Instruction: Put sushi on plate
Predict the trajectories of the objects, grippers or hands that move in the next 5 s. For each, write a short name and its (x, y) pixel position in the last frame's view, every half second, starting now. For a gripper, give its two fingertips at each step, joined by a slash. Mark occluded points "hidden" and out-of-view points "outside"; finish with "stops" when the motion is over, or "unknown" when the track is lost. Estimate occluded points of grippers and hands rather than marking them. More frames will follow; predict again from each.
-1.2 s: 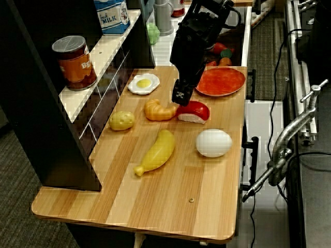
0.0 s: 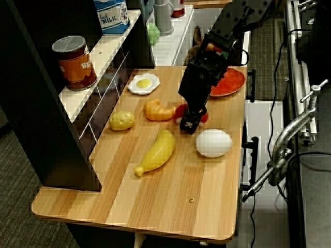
red and white sushi: (191, 114) (189, 109) (193, 99) (207, 81) (220, 62) (234, 69) (239, 74) (230, 77) (224, 79) stops
black robot gripper: (187, 132)/(193, 114) (187, 124)/(190, 110) (191, 112)/(194, 100) (204, 94)/(207, 82) (217, 76)/(220, 64) (230, 81)/(233, 70) (235, 85)/(236, 73) (226, 86)/(227, 75) (221, 87)/(221, 76) (221, 87)/(221, 76) (218, 73)/(219, 61)

